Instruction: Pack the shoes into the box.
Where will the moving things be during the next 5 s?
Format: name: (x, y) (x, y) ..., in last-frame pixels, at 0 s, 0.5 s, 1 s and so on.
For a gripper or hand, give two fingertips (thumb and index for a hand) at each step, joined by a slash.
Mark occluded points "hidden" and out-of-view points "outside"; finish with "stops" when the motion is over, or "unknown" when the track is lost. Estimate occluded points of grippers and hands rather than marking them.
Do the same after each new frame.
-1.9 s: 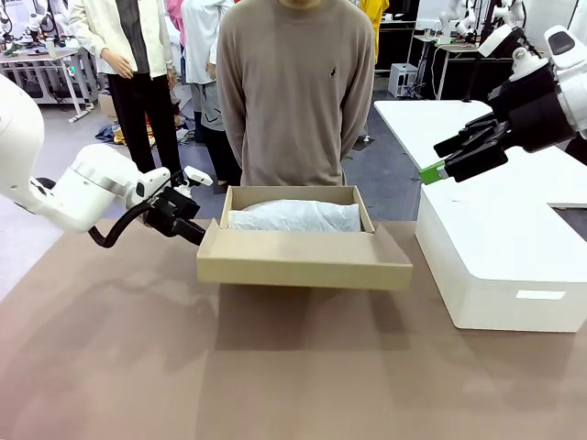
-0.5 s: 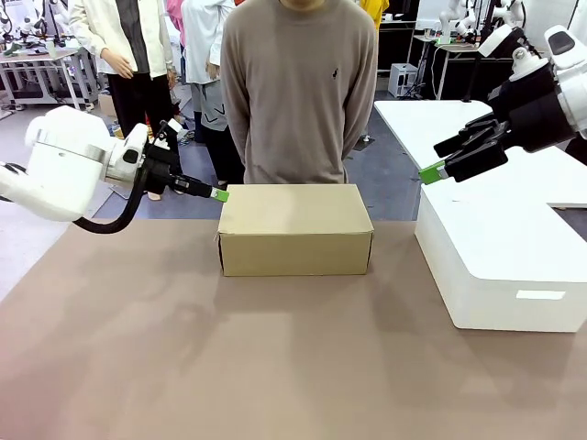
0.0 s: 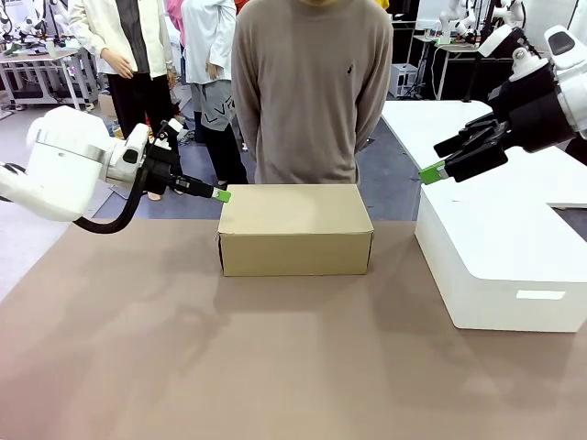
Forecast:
robot's left gripper: (230, 197)/(230, 197) (230, 196)/(230, 196) (228, 193)/(226, 191) (208, 187)/(203, 178) (184, 195)/(178, 180) (179, 203)/(173, 184) (179, 202)/(173, 184) (165, 191)/(151, 166) (151, 203)/(136, 176) (152, 208)/(135, 185) (153, 209)/(137, 185)
robot's right gripper: (436, 153)/(422, 177) (436, 153)/(422, 177) (430, 156)/(416, 179) (384, 143)/(374, 156) (354, 157)/(351, 159) (344, 163)/(344, 163) (344, 163)/(344, 164) (335, 167)/(334, 167) (317, 162)/(317, 162) (305, 170)/(305, 170) (306, 190)/(306, 190)

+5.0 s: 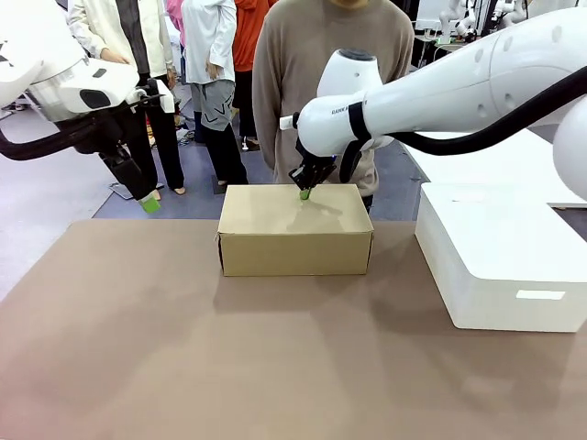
brown cardboard shoe box: (295, 230) (295, 230) (295, 230) (295, 230) (295, 230) (295, 230) (295, 230) (295, 230) (295, 229) (316, 183) (387, 113)
hand on the left: outside outside outside outside outside outside outside outside (221, 170)/(213, 186) (252, 149)/(239, 171) (335, 89)/(332, 117)
hand on the right: outside outside outside outside outside outside outside outside (368, 185)/(371, 202) (353, 188)/(371, 211) outside
robot's right gripper: (306, 190)/(306, 190) (304, 187)/(304, 187) (306, 169)/(305, 169) (325, 170)/(325, 170) (321, 175)/(321, 175) (326, 181)/(326, 181) (358, 200)/(356, 201) (397, 231)/(382, 243) (418, 241)/(385, 264) stops

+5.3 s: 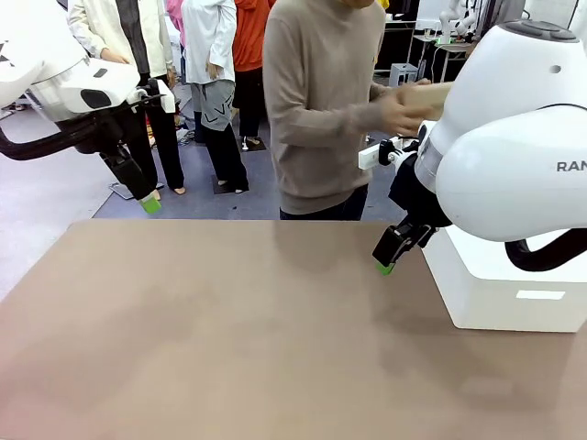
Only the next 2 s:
hand on the left: (429, 83)/(434, 110) (428, 130)/(434, 150) (407, 168)/(413, 183) (358, 193)/(358, 209) (309, 219)/(303, 234)

